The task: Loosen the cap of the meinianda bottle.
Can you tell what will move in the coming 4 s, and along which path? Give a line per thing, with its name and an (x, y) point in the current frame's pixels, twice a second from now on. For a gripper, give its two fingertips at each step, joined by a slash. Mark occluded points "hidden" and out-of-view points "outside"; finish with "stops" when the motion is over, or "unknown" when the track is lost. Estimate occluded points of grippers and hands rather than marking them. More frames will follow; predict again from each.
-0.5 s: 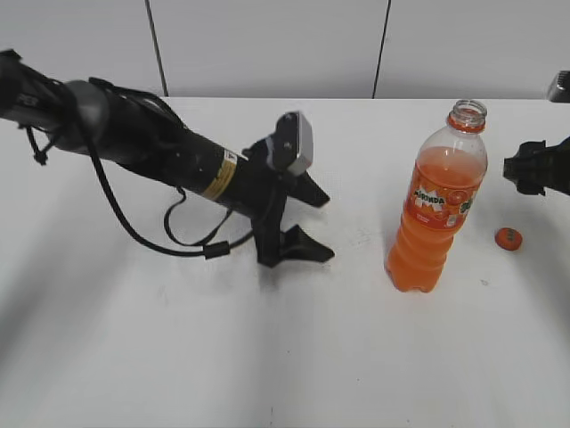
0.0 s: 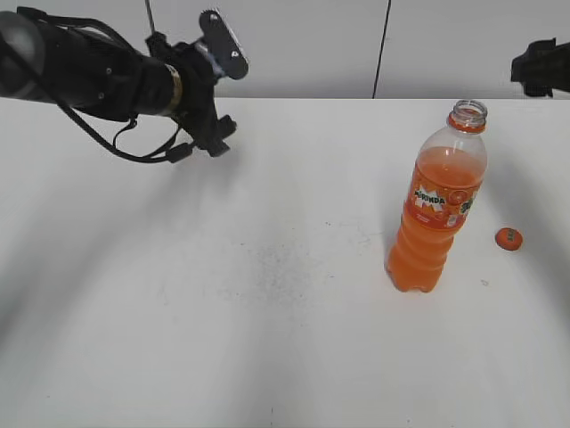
robot's left gripper: (214, 89)/(236, 125) (98, 72)/(139, 88) (19, 47)/(64, 57) outside outside outside stops
robot's right gripper: (522, 75)/(568, 69) (536, 15)/outside outside outside outside outside outside outside outside

